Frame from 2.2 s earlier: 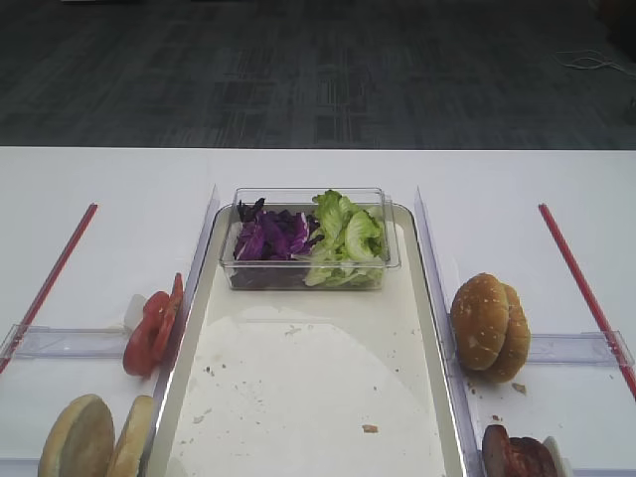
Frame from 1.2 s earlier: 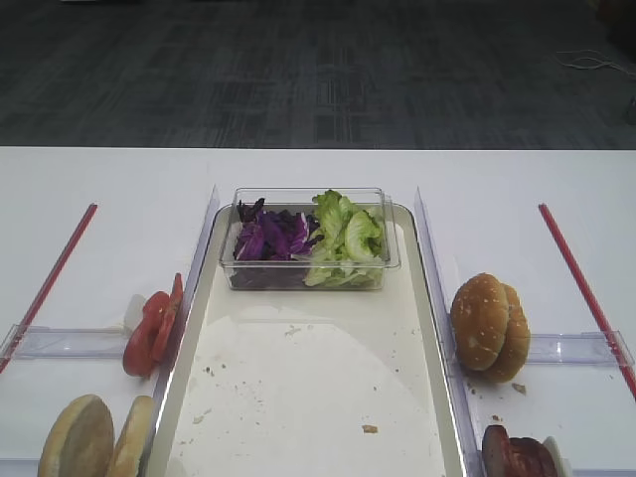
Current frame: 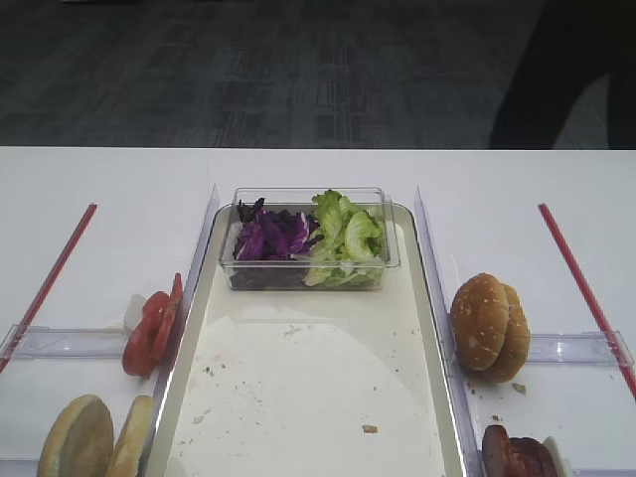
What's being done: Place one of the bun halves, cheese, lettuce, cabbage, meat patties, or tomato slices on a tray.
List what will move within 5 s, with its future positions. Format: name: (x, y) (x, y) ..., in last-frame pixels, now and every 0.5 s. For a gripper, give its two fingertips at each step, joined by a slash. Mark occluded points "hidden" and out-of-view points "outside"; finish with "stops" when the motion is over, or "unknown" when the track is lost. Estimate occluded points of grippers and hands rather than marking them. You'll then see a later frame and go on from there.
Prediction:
plain bun half: (130, 444) (130, 444) (130, 444) (130, 444) (130, 444) (130, 444) (129, 445) (129, 445) (119, 448) (105, 452) (127, 434)
robot's left gripper: outside outside outside outside/(3, 398) (46, 416)/(113, 427) (76, 436)/(141, 448) (103, 449)/(164, 461) (111, 460)/(159, 469) (109, 460)/(124, 464) (102, 465)/(115, 468) (99, 464)/(112, 467)

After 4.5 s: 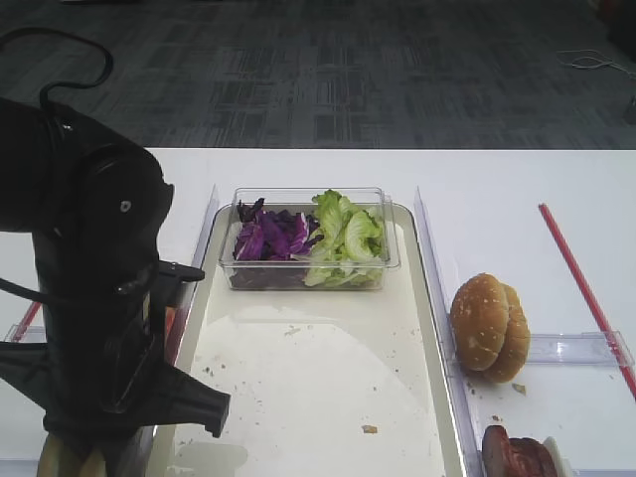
plain bun half: (104, 453) (126, 435) (147, 417) (196, 405) (253, 403) (282, 402) (310, 402) (313, 399) (304, 395) (302, 393) (297, 390)
robot's left gripper: (102, 465)/(115, 468) (98, 466)/(111, 469) (146, 405)/(159, 407) (176, 411)/(189, 412) (260, 404)/(272, 405) (291, 382)/(301, 380) (313, 399)/(322, 396) (309, 392)/(318, 388) (297, 397)/(306, 393) (296, 395)/(304, 392) (286, 388)/(295, 384)

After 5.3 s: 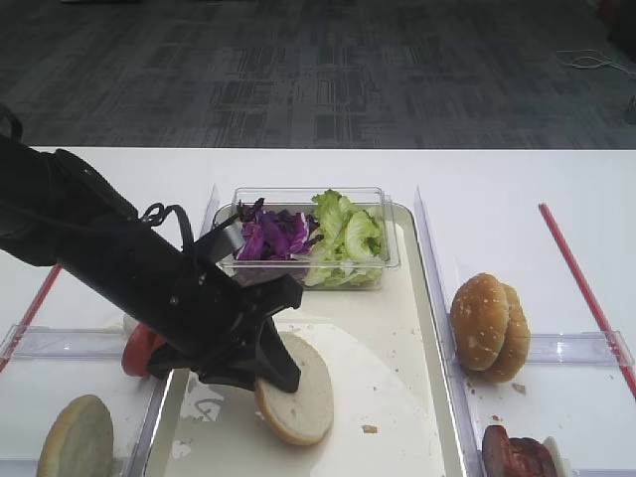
plain bun half: (294, 389) (290, 392) (288, 395) (290, 400) (291, 405) stops
robot's left gripper: (284, 390)/(297, 384) (274, 398)/(296, 387) (260, 402)/(285, 392) (251, 403)/(283, 390) (233, 392)/(268, 382) (205, 366)/(242, 359) (204, 279)/(241, 273) (185, 251)/(223, 247) (130, 229)/(167, 229) (49, 222)/(88, 220) (21, 211)/(60, 210)

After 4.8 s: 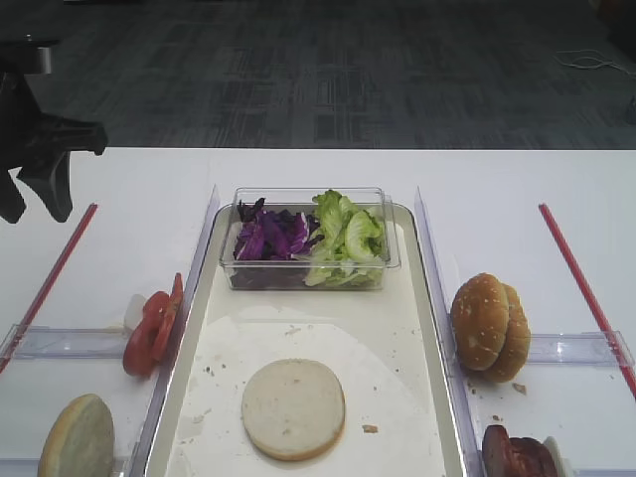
robot's left gripper: (25, 214)/(64, 212) (5, 194)/(45, 193) outside outside outside stops

